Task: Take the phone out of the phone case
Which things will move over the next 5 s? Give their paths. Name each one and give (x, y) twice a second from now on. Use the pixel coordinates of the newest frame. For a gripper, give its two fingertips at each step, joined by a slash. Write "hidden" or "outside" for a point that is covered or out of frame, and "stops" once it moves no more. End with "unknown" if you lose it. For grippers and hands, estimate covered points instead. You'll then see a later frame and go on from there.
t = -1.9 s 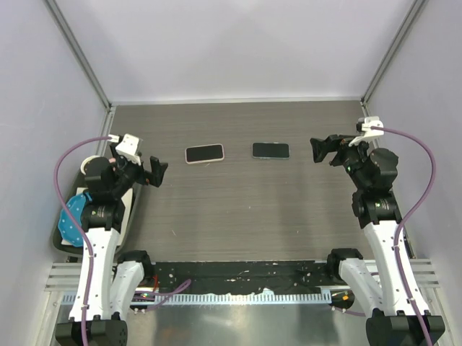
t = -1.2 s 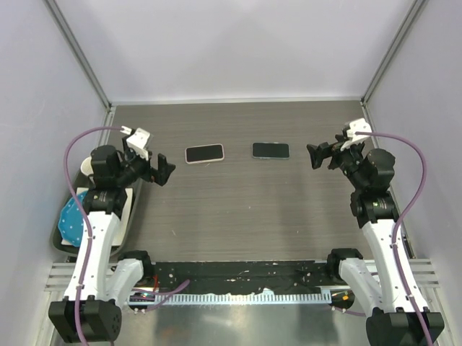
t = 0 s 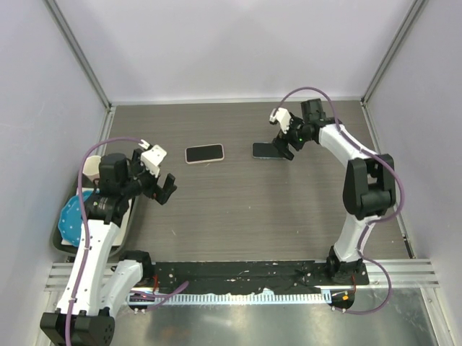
dark phone in clear case: (271, 151) (271, 151) (271, 151) (271, 151) (271, 151) (271, 155) (269, 163) (264, 170) (262, 172) (261, 176) (260, 176)
robot's left gripper: (155, 169)/(176, 186) (157, 173)/(177, 189) (158, 174)/(178, 190) (159, 175)/(179, 191) (160, 176)/(179, 192) (166, 175)/(183, 189) (187, 152)/(203, 162) (205, 152)/(220, 161) (216, 153)/(230, 161) (225, 164)/(238, 168) (234, 170)/(248, 173)
robot's right gripper: (280, 155)/(290, 137) (279, 152)/(284, 133) (278, 161)/(280, 143) (277, 161)/(279, 143) (276, 161)/(276, 143) (276, 165)/(277, 149) (273, 172)/(277, 155) (268, 179)/(272, 163) (265, 181)/(270, 166) (265, 185)/(270, 170) (263, 186)/(268, 172)

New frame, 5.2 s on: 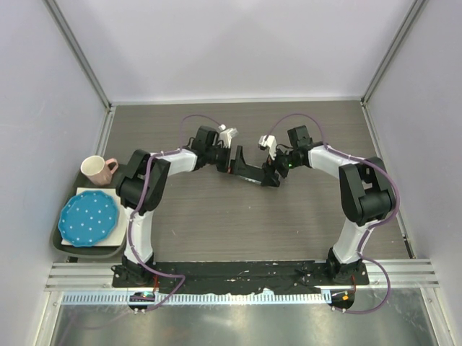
dark phone in clear case: (259, 176) (258, 176) (259, 176) (260, 177) (260, 176) (259, 166) (256, 159) (254, 160) (256, 160) (258, 162) (259, 166)
robot's left gripper: (239, 172)/(251, 174) (247, 179)/(255, 178) (251, 181)/(253, 180) (252, 181)/(253, 181) (252, 180)/(253, 180) (248, 176)/(249, 176) (241, 162)/(241, 163) (242, 163)/(243, 164) (245, 164)/(245, 165) (247, 165)/(247, 167) (243, 165)/(246, 174)
robot's right gripper: (262, 184)/(267, 170) (265, 186)/(270, 170) (265, 188)/(269, 170) (266, 187)/(270, 168) (267, 186)/(272, 165) (276, 170)/(284, 152) (280, 164)/(282, 152) (272, 173)/(268, 159) (271, 174)/(268, 163) (269, 169)/(268, 168) (271, 171)/(271, 169)

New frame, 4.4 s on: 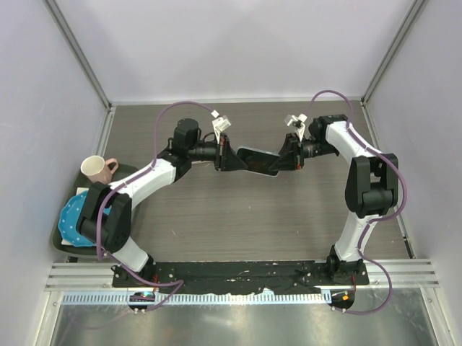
dark phone in clear case: (258, 161) (259, 166) (259, 172) (257, 179) (256, 182) (255, 183) (256, 182) (258, 183) (258, 186) (258, 187) (257, 182)
robot's left gripper: (247, 165)/(247, 167) (243, 165)/(247, 173) (245, 174)/(248, 185) (244, 184)/(245, 190) (245, 186)/(246, 191) (246, 189)/(246, 192) (246, 188)/(247, 194) (247, 190)/(247, 195) (247, 193)/(247, 197) (247, 195)/(247, 197) (245, 190)/(245, 193)
robot's right gripper: (269, 169)/(268, 168) (271, 171)/(270, 169) (268, 180)/(268, 178) (270, 183)/(270, 181) (270, 184)/(270, 182) (269, 185)/(269, 183) (269, 184)/(269, 183) (271, 184)/(271, 183) (271, 186)/(271, 185) (270, 187)/(269, 183) (274, 174)/(272, 162)

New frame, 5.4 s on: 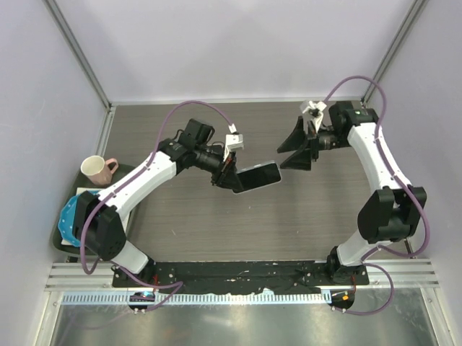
dark phone in clear case: (256, 177) (255, 174) (254, 176) (253, 176) (254, 177) (255, 179) (252, 180) (249, 183) (246, 185) (248, 186) (248, 196)
robot's left gripper: (243, 186)/(243, 188) (243, 182)/(243, 184) (240, 186)/(240, 188) (241, 185)/(241, 187) (242, 187)/(243, 189) (243, 189)/(243, 191) (241, 191)/(241, 194) (237, 195)/(237, 198) (234, 196)/(234, 199) (237, 195)/(237, 198) (237, 203)/(236, 206)
robot's right gripper: (281, 166)/(277, 151) (305, 153)/(309, 137) (298, 149)/(319, 140) (296, 139)/(314, 130) (271, 159)/(276, 148) (270, 158)/(270, 157) (268, 158)/(268, 158) (266, 161)/(266, 160) (265, 163)/(265, 162) (266, 168)/(267, 163) (269, 184)/(269, 176)

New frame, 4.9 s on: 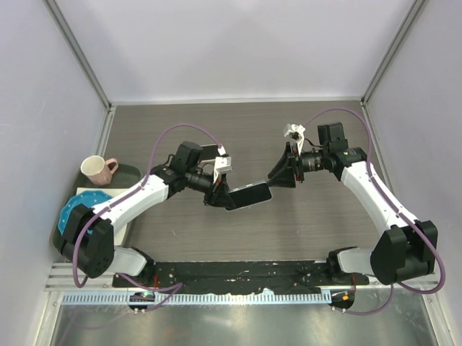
dark phone in clear case: (248, 196) (248, 198) (250, 201) (249, 200) (248, 200) (248, 199) (247, 198) (243, 198) stops
robot's left gripper: (236, 203)/(236, 206) (237, 206)/(237, 209) (238, 208)/(237, 211) (238, 208)/(236, 210) (237, 208)/(236, 211) (238, 208)/(236, 210) (236, 207)/(234, 210) (229, 209)/(227, 213) (226, 211)/(224, 215) (224, 214)/(221, 219) (229, 211)/(227, 216)
robot's right gripper: (268, 183)/(268, 175) (268, 189)/(268, 188) (269, 194)/(268, 193) (266, 192)/(266, 191) (264, 192)/(263, 189) (264, 191)/(263, 189) stops

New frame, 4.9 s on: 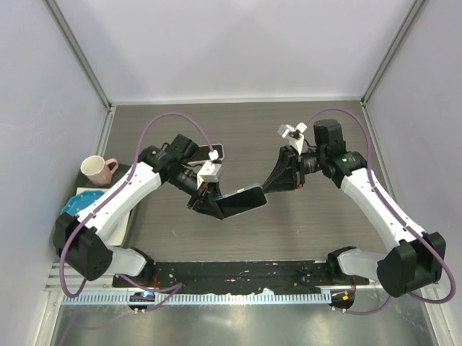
dark phone in clear case: (240, 201) (248, 198) (248, 193) (247, 187) (249, 188) (249, 190) (247, 190) stops
robot's left gripper: (228, 212)/(225, 218) (241, 197)/(240, 200) (240, 194)/(240, 196) (240, 187)/(240, 189) (240, 189)/(239, 199) (242, 194)/(240, 206) (242, 196)/(241, 202) (240, 199)/(240, 202) stops
robot's right gripper: (263, 189)/(262, 187) (265, 191)/(263, 181) (267, 192)/(268, 179) (262, 188)/(262, 186) (265, 187)/(265, 185) (264, 191)/(264, 188) (262, 190)/(262, 187) (264, 192)/(264, 182) (272, 201)/(271, 191) (269, 199)/(268, 191) (269, 199)/(268, 197)

